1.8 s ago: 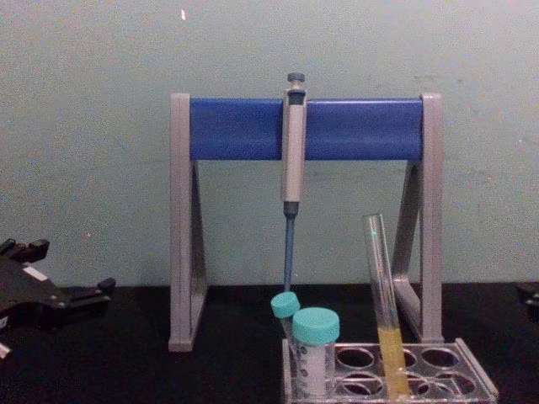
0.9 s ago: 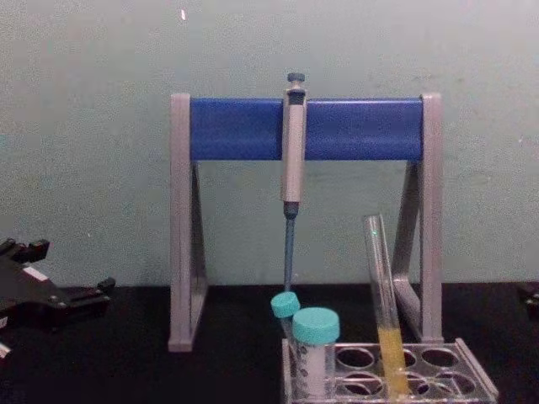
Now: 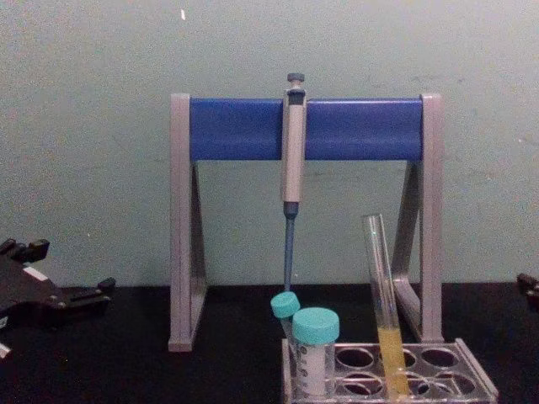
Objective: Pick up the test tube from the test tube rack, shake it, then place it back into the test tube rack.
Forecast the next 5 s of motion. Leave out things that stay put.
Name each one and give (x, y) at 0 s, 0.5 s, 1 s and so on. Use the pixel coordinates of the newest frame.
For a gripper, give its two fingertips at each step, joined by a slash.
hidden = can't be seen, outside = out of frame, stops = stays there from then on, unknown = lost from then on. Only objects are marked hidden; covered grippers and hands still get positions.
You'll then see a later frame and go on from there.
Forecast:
robot's right gripper: (525, 281)/outside (486, 231)/outside (411, 216)/(466, 183) (360, 236)/(413, 207) (352, 257)/(404, 230) (349, 269)/(400, 244) (349, 271)/(400, 246) (349, 271)/(399, 246) (358, 265)/(388, 251) (370, 261)/(382, 255) (370, 261)/(382, 255)

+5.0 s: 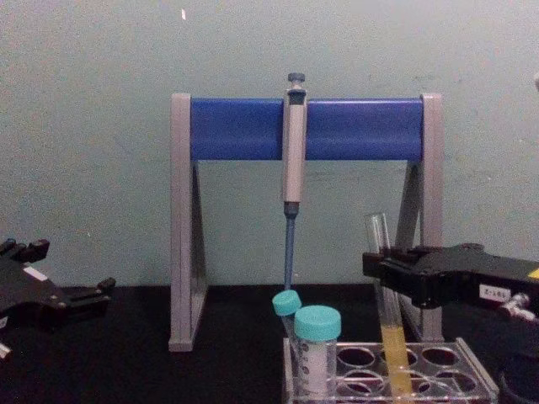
glass test tube with yellow liquid: (390, 311) (394, 294) (408, 231) (430, 210) (453, 189) (422, 193) (454, 203) (485, 214) (500, 219) (445, 206) (426, 199)
robot's right gripper: (370, 261)/(382, 255) (376, 237)/(389, 232) (396, 170)/(409, 166) (446, 119)/(461, 115) (446, 132)/(461, 127) (414, 136)/(427, 131) (411, 139)/(421, 135) (460, 173)/(470, 165) (489, 158)/(502, 150) (445, 136)/(459, 131) (390, 142)/(401, 137)

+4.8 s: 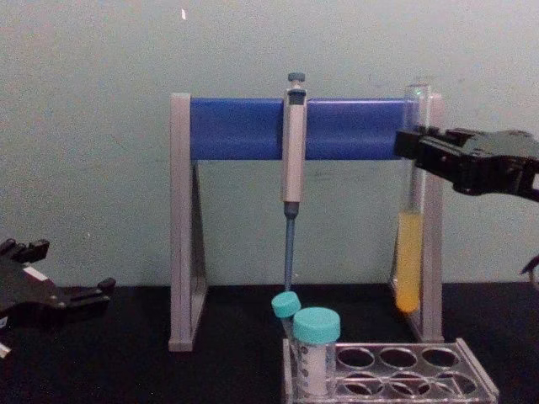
glass test tube with yellow liquid: (413, 198) (447, 200) (481, 202) (480, 196) (433, 186) (424, 199) (478, 205) (456, 194) (416, 179) (413, 184) (420, 195)
robot's right gripper: (402, 139)/(415, 134) (414, 147)/(423, 143) (480, 164)/(490, 158) (475, 134)/(489, 128) (413, 120)/(425, 117) (411, 127)/(420, 125) (469, 146)/(480, 141) (450, 129)/(464, 123) (404, 115)/(416, 112) (427, 138)/(438, 135) (451, 133)/(463, 129)

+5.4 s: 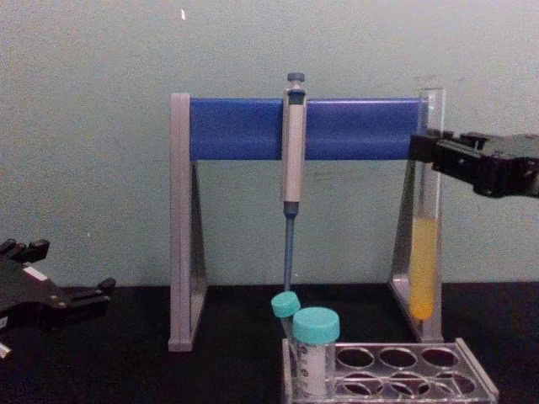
glass test tube with yellow liquid: (426, 204) (406, 227) (398, 248) (396, 265) (395, 278) (393, 290) (393, 298) (392, 305) (391, 309) (389, 310) (386, 312)
robot's right gripper: (416, 142)/(428, 138) (394, 166)/(405, 161) (385, 189)/(396, 184) (382, 206)/(392, 201) (379, 221)/(390, 215) (377, 231)/(388, 226) (376, 242)/(386, 236) (375, 250)/(385, 244) (374, 257)/(384, 251) (373, 258)/(383, 252) (368, 259)/(386, 249)

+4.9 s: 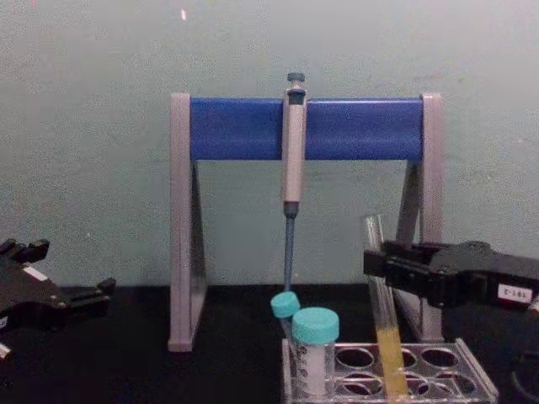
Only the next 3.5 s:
robot's right gripper: (370, 258)/(384, 250) (358, 265)/(393, 244) (356, 265)/(400, 239) (410, 200)/(464, 179) (480, 251)/outside (491, 273)/outside stops

